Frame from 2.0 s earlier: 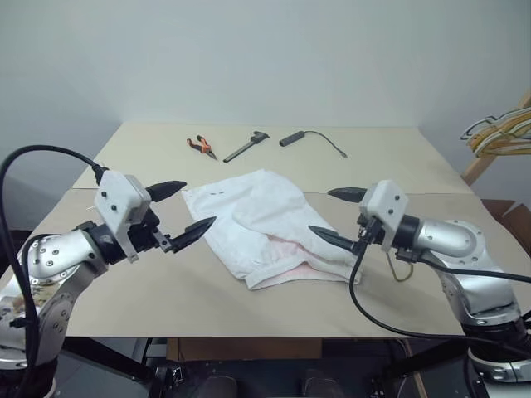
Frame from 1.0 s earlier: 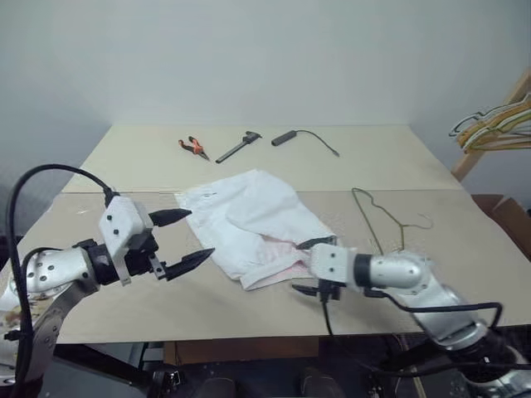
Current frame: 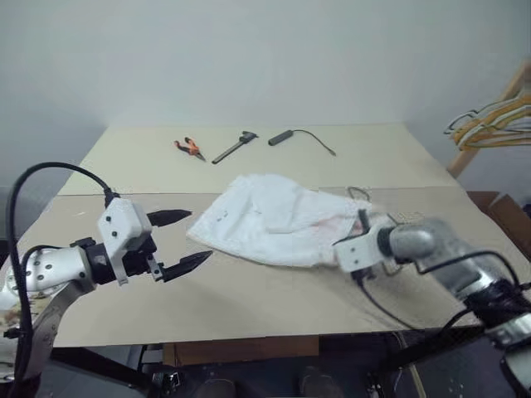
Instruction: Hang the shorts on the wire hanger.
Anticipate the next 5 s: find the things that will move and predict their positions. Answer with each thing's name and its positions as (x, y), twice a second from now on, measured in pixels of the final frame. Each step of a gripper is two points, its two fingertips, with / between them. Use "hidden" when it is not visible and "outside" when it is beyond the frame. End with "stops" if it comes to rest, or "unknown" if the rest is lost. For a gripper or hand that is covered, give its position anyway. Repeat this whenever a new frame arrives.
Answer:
white shorts: (278, 222) (282, 223) (282, 223) (286, 216) (286, 218) (275, 221) (269, 133) (254, 149) (238, 232) (241, 249) (246, 261)
olive green wire hanger: (383, 226) (378, 224) (378, 224) (378, 224) (378, 224) (366, 219) (373, 219) (366, 217) (351, 217) (356, 216) (358, 218)
left gripper: (192, 212)/(212, 251) (203, 216)/(222, 254) (207, 213)/(224, 252) (198, 239)/(206, 276) (211, 231)/(211, 253) (194, 250)/(195, 255) (190, 119)/(192, 123) (187, 150)/(189, 154) (182, 295)/(182, 299) (205, 331)/(205, 335) (183, 289)/(182, 313)
right gripper: (334, 245)/(335, 251) (353, 247)/(358, 276) (329, 255)/(329, 266) (335, 237)/(335, 242) (335, 239)/(335, 244) (331, 235)/(333, 240) (347, 69)/(345, 73) (335, 146)/(334, 150) (308, 239)/(309, 243) (323, 262)/(325, 266) (371, 253)/(365, 276)

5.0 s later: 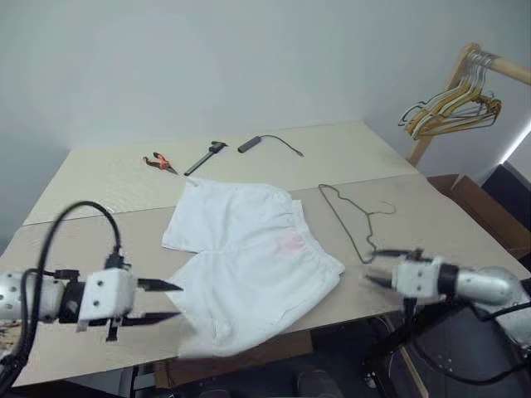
white shorts: (246, 261) (249, 269) (249, 269) (246, 271) (241, 274) (239, 275) (237, 276) (240, 273) (248, 270) stops
olive green wire hanger: (358, 218) (360, 218) (368, 211) (324, 177) (300, 172) (294, 181) (288, 192) (285, 192) (292, 196) (297, 201) (324, 218)
left gripper: (183, 289)/(182, 313) (212, 226)/(217, 250) (229, 218)/(235, 240) (225, 171)/(235, 187) (256, 200)/(262, 212) (255, 205)/(259, 213) (252, 211)/(253, 214) (251, 211)/(252, 214) (253, 214)/(253, 217) (254, 211)/(256, 218) (247, 205)/(249, 234)
right gripper: (371, 253)/(365, 276) (377, 235)/(373, 243) (373, 255)/(371, 259) (372, 186)/(370, 189) (353, 170)/(350, 173) (356, 170)/(349, 187) (362, 171)/(350, 206) (352, 184)/(346, 225) (329, 199)/(331, 227) (332, 218)/(331, 222) (355, 248)/(354, 252)

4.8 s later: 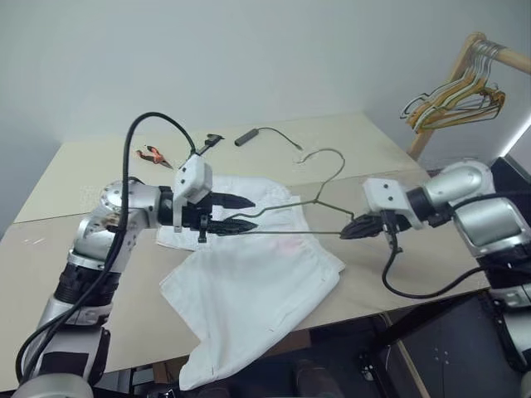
olive green wire hanger: (305, 212) (353, 227) (363, 235) (368, 248) (358, 241) (359, 254) (368, 254) (390, 241) (382, 242) (375, 242) (368, 240)
left gripper: (256, 205)/(258, 226) (235, 206)/(236, 247) (232, 223)/(233, 267) (228, 232)/(229, 276) (227, 233)/(228, 279) (225, 236)/(227, 282) (227, 235)/(227, 284) (225, 237)/(226, 284) stops
right gripper: (340, 234)/(339, 238) (377, 269)/(376, 273) (381, 281)/(381, 284) (392, 296)/(391, 299) (377, 285)/(376, 288) (385, 300)/(384, 304) (397, 301)/(396, 304) (413, 289)/(412, 293) (399, 288)/(398, 291) (389, 286)/(388, 290) (382, 284)/(381, 288)

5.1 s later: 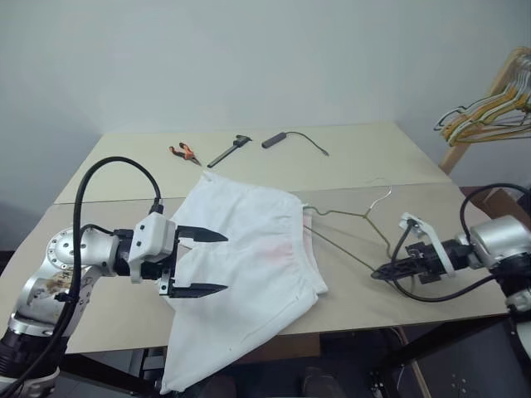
white shorts: (240, 270) (240, 270) (240, 269) (248, 251) (238, 256) (231, 263) (228, 266) (228, 266) (226, 262) stops
olive green wire hanger: (358, 231) (334, 227) (325, 222) (318, 180) (264, 199) (249, 212) (249, 208) (251, 207) (252, 190) (252, 173) (249, 179)
left gripper: (229, 240)/(228, 287) (230, 240)/(229, 288) (231, 240)/(230, 287) (223, 226)/(223, 272) (182, 159)/(183, 207) (198, 183)/(191, 225) (198, 216)/(197, 226) (199, 215)/(200, 219) (197, 206)/(198, 210) (194, 200)/(195, 204) (192, 207)/(193, 211)
right gripper: (372, 274)/(371, 277) (343, 265)/(342, 269) (332, 258)/(331, 262) (330, 225)/(329, 228) (306, 216)/(306, 220) (300, 220)/(300, 225) (301, 218)/(301, 222) (306, 214)/(303, 227) (307, 215)/(296, 231) (299, 218)/(280, 234) (280, 226)/(275, 231)

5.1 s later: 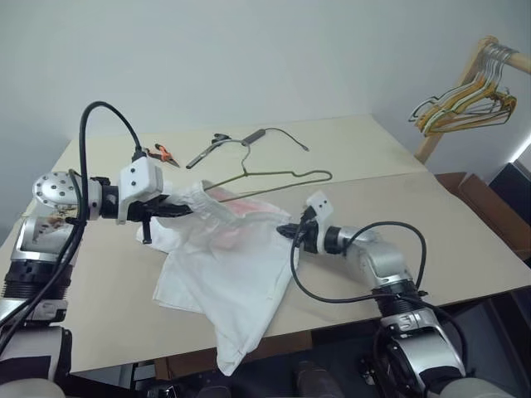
white shorts: (228, 261) (246, 260) (252, 262) (258, 264) (260, 264) (259, 265) (256, 266) stops
olive green wire hanger: (248, 181) (236, 207) (241, 221) (247, 219) (248, 220) (250, 222) (252, 226) (254, 223) (255, 220) (260, 222) (266, 226)
left gripper: (192, 209)/(192, 212) (185, 225)/(186, 228) (190, 239)/(191, 242) (199, 235)/(200, 238) (200, 234)/(200, 237) (197, 226)/(198, 236) (193, 209)/(194, 232) (188, 217)/(189, 231) (183, 226)/(184, 231) (178, 229)/(179, 232) (173, 232)/(173, 235)
right gripper: (277, 227)/(276, 231) (312, 214)/(311, 217) (312, 217)/(310, 220) (318, 211)/(308, 232) (268, 195)/(259, 226) (244, 206)/(239, 224) (241, 216)/(240, 219) (244, 213)/(243, 216) (247, 210)/(246, 214) (252, 212)/(251, 215) (256, 215)/(256, 218)

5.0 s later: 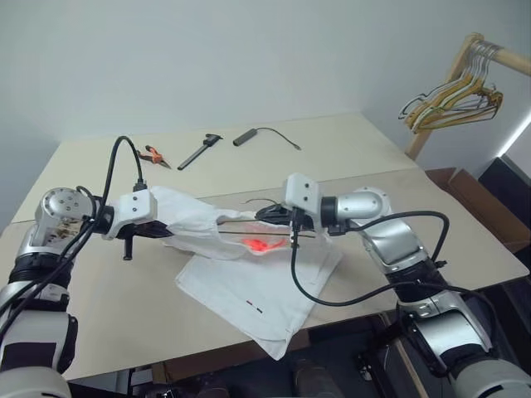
white shorts: (255, 266) (257, 265) (260, 264) (266, 262) (273, 261) (275, 258) (275, 256) (272, 247) (273, 245) stops
olive green wire hanger: (266, 226) (281, 232) (285, 229) (280, 216) (276, 202) (273, 194) (272, 192) (269, 186) (270, 197) stops
left gripper: (173, 232)/(173, 235) (170, 224)/(172, 228) (175, 214)/(177, 223) (190, 200)/(192, 218) (204, 186)/(206, 214) (217, 190)/(218, 214) (221, 211)/(222, 215) stops
right gripper: (256, 215)/(256, 218) (268, 223)/(267, 226) (272, 219)/(271, 222) (270, 202)/(269, 205) (267, 185)/(266, 188) (265, 175)/(264, 178) (264, 173)/(263, 177) (262, 172)/(260, 179) (305, 158)/(293, 187) (348, 193)/(340, 231) (329, 193)/(321, 229)

